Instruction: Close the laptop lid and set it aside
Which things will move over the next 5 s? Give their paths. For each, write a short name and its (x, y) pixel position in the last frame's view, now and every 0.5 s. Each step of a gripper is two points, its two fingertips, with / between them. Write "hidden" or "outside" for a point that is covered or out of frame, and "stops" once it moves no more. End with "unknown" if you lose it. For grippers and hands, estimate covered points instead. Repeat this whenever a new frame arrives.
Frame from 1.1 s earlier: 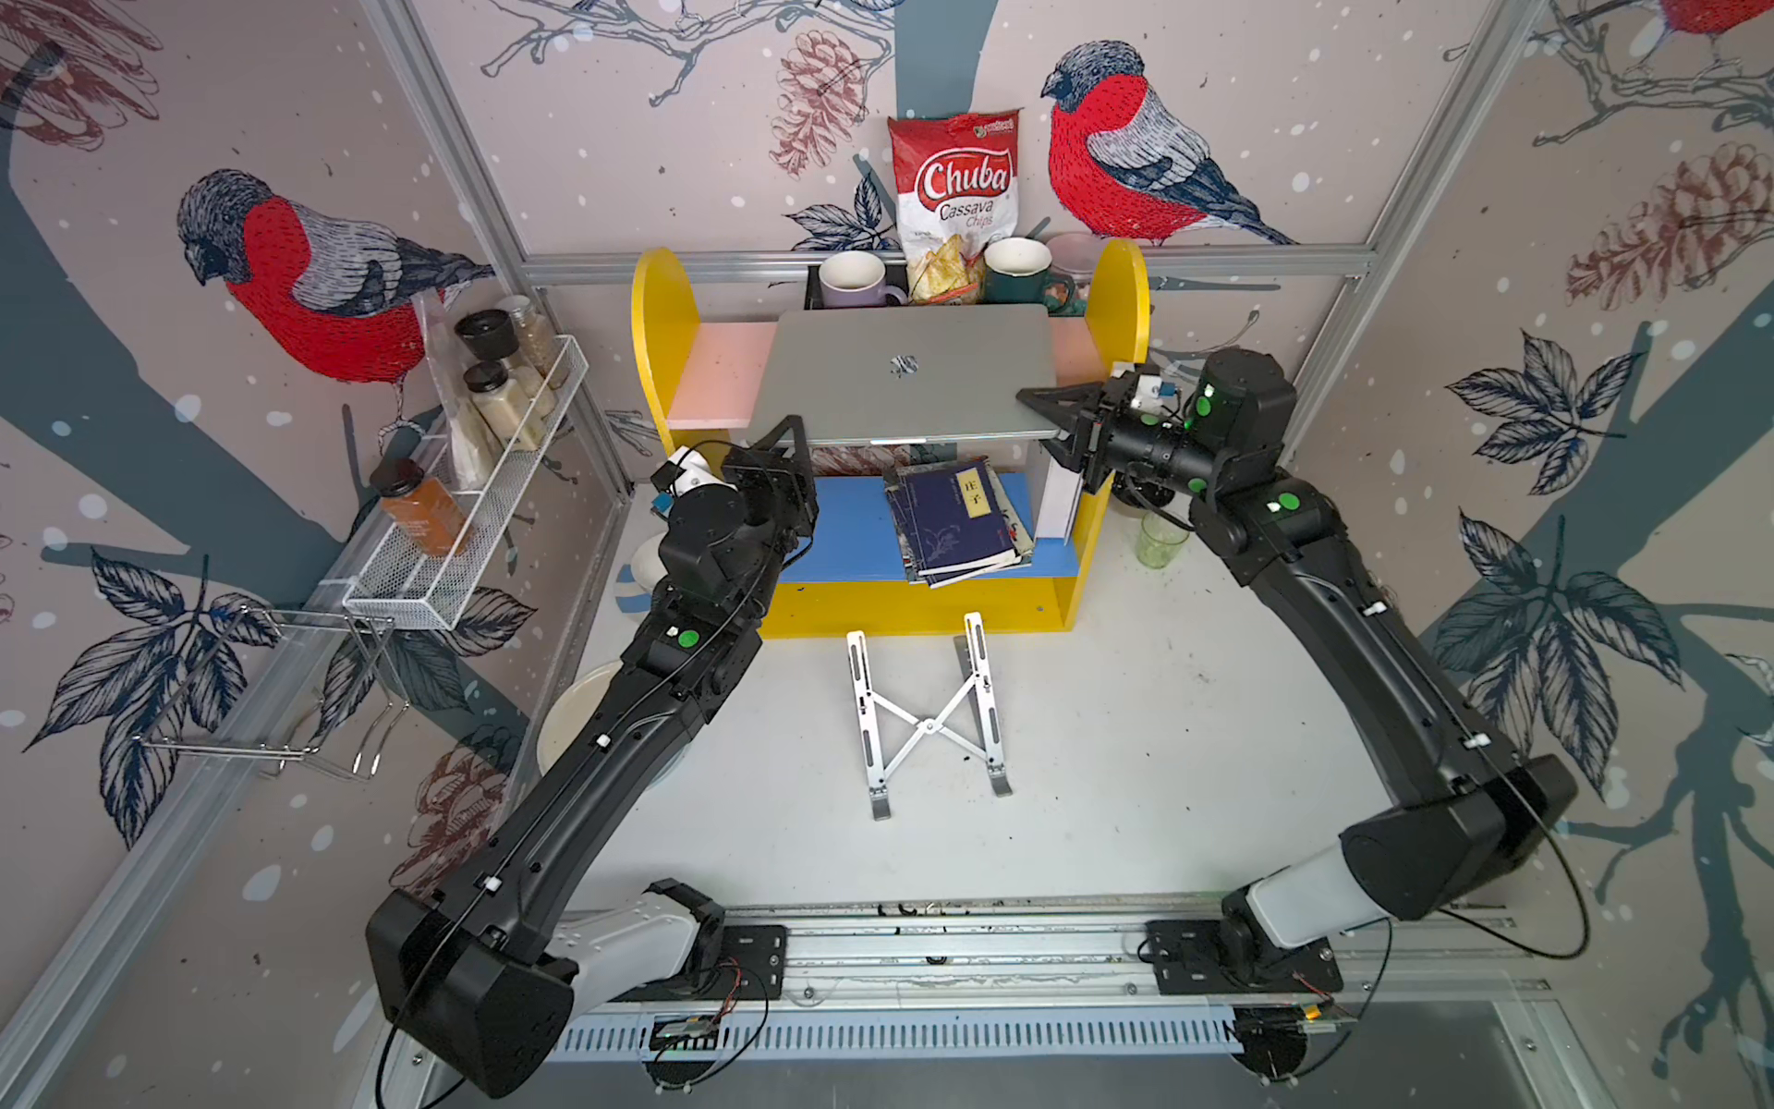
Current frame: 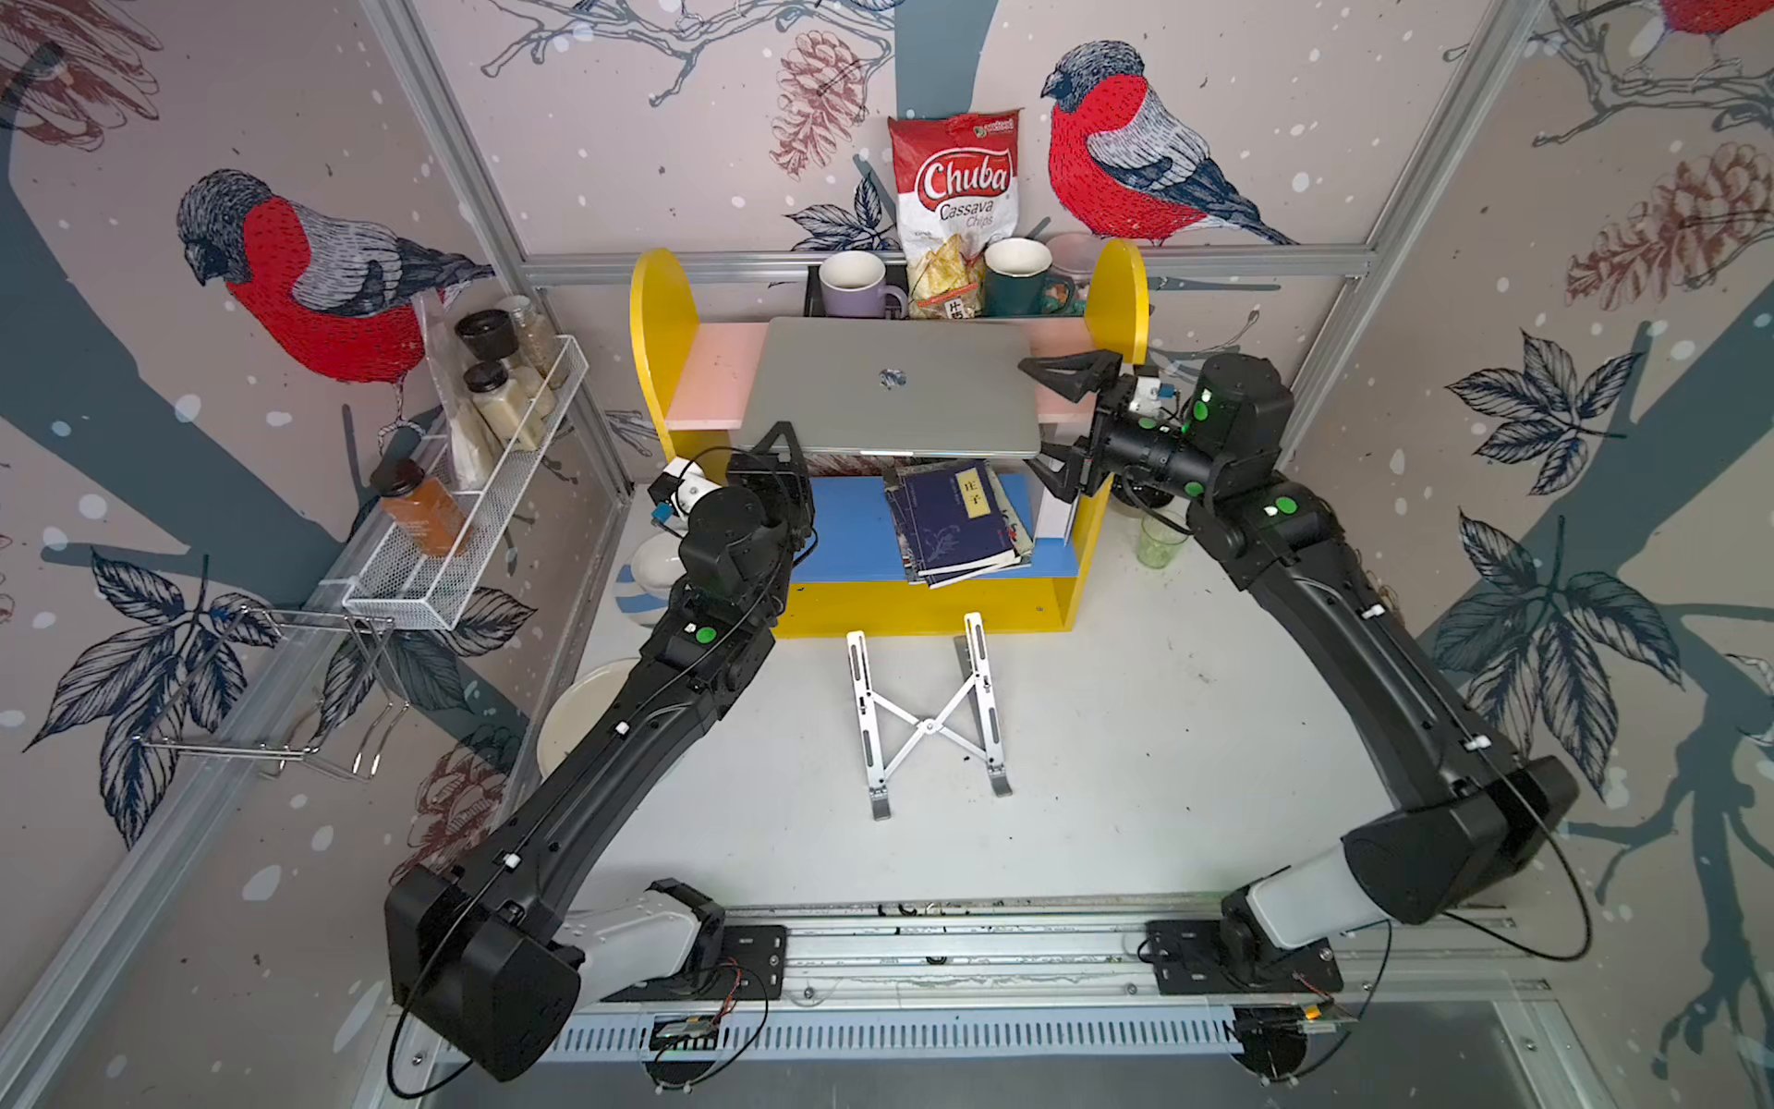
robot's left gripper: (784, 430)/(782, 424) (787, 414)/(786, 408) (804, 411)/(801, 398) (808, 420)/(782, 362) (799, 474)/(778, 416) (744, 547)/(726, 493) (739, 584)/(738, 528) (711, 620)/(756, 567) (670, 648)/(749, 623) (649, 683)/(718, 663) (674, 665)/(740, 654)
robot's right gripper: (1021, 370)/(1013, 443) (1017, 372)/(1011, 446) (1014, 380)/(1011, 450) (1014, 382)/(1012, 451) (1013, 387)/(1013, 454) (1025, 418)/(1035, 473) (1032, 447)/(1048, 497) (1064, 558)/(1108, 589) (1159, 577)/(1232, 600) (1191, 617)/(1263, 640) (1188, 616)/(1256, 639)

